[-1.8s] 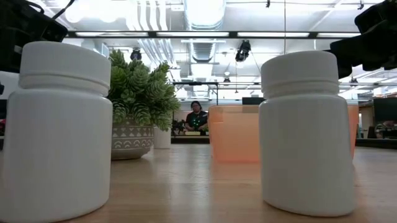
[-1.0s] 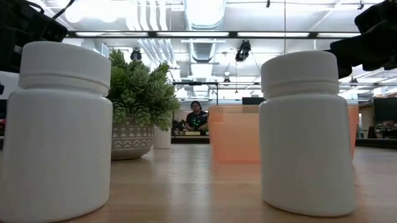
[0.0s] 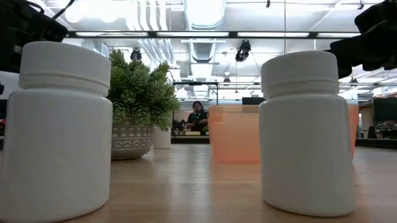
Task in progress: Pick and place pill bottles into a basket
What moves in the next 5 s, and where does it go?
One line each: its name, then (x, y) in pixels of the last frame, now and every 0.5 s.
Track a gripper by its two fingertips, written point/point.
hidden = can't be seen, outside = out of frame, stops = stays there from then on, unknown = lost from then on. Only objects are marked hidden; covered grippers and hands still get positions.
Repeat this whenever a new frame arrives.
robot's right gripper: (329, 47)/(317, 54) (329, 47)/(317, 54) (329, 47)/(317, 54) (329, 47)/(317, 54) (329, 47)/(317, 54) (329, 44)/(317, 53) outside outside outside outside outside

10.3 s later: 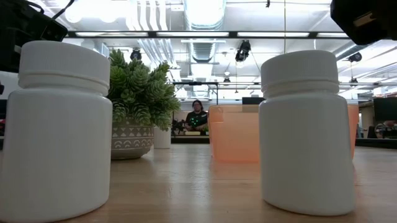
white pill bottle: hidden hidden hidden hidden hidden hidden (333, 50) (316, 77) hidden hidden hidden
robot's right gripper: outside outside outside outside outside outside/(337, 9) (340, 39)/(315, 47) (325, 62)/(307, 67) (330, 84)/(311, 87) (331, 89)/(312, 93) (334, 94)/(314, 98)

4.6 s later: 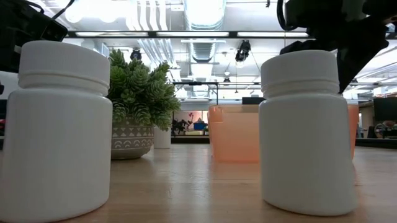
robot's right gripper: (334, 92)/(314, 96) (336, 97)/(315, 100) (333, 97)/(312, 100) (339, 95)/(314, 100) (340, 95)/(313, 100) (341, 94)/(312, 100) (322, 87)/(297, 93) (306, 42)/(277, 58) outside/(271, 17) outside/(275, 23) (357, 21)/(269, 56)

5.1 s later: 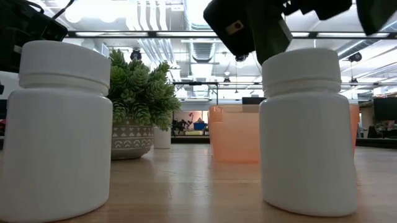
white pill bottle: (306, 134) (306, 134) (306, 134) (307, 134) (280, 119) (234, 94) (216, 64) (250, 46) (276, 62) (292, 80) (298, 98)
robot's right gripper: (356, 25)/(267, 59) (350, 25)/(262, 59) (348, 56)/(258, 79) (341, 54)/(257, 76) (320, 65)/(262, 79) (254, 19)/(219, 46) (227, 34)/(212, 46) (257, 18)/(247, 27) (283, 25)/(276, 33) (292, 61)/(286, 66) (300, 74)/(293, 78)

